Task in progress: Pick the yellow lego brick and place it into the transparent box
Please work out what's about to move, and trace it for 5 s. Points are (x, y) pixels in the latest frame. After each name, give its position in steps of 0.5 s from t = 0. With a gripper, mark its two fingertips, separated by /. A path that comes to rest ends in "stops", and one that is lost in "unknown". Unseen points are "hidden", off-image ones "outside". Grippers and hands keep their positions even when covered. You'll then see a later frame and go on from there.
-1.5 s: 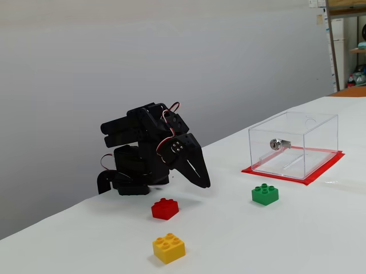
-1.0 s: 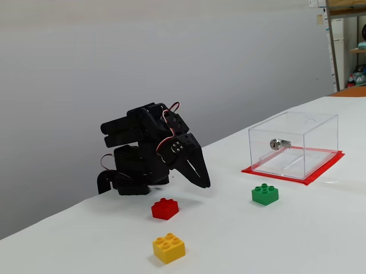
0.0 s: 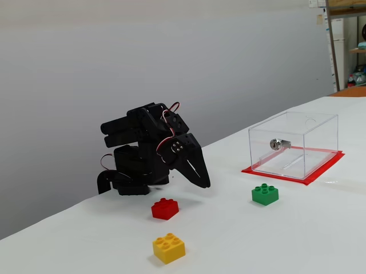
gripper: (205, 191)/(205, 191) (205, 191)/(205, 191) (205, 191)/(205, 191) (205, 191)/(205, 191) (205, 191)/(205, 191) (207, 172)/(207, 172) (202, 148)/(202, 148) (165, 144)/(165, 144) (137, 172)/(137, 172) (138, 199)/(137, 199) (160, 200)/(157, 201)

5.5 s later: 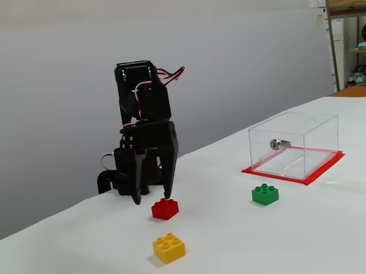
yellow lego brick: (169, 248) (169, 248) (169, 248) (169, 248) (169, 248) (169, 248) (169, 248) (169, 248) (169, 249) (179, 209) (189, 170)
gripper: (165, 201)/(145, 204) (169, 199)/(155, 200) (175, 206)/(160, 206) (160, 223)/(147, 221) (162, 237)/(141, 232) (164, 254)/(143, 246) (174, 255)/(152, 248) (174, 262)/(152, 253) (175, 268)/(157, 260) (178, 262)/(166, 259) (192, 190)/(178, 194)

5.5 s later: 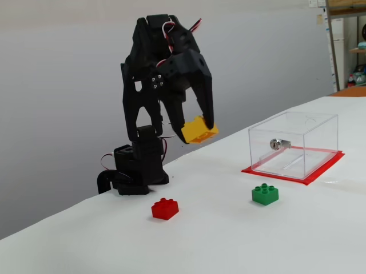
yellow lego brick: (200, 130) (250, 88) (278, 74) (289, 82) (292, 95) (292, 106) (295, 140) (301, 147) stops
gripper: (210, 133)/(196, 140) (264, 88)/(253, 96) (289, 70)/(284, 77) (295, 79)/(295, 84) (297, 91)/(298, 95) (295, 96)/(297, 100) (295, 96)/(298, 104) (297, 96)/(299, 105) (301, 96)/(302, 104) (283, 92)/(282, 94) (249, 105)/(249, 105)

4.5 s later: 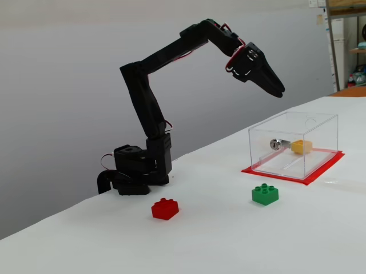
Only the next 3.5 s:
gripper: (283, 92)/(282, 94) (249, 105)/(249, 105) (218, 146)/(218, 146) (206, 170)/(206, 170) (205, 186)/(205, 186) (205, 189)/(205, 189) stops

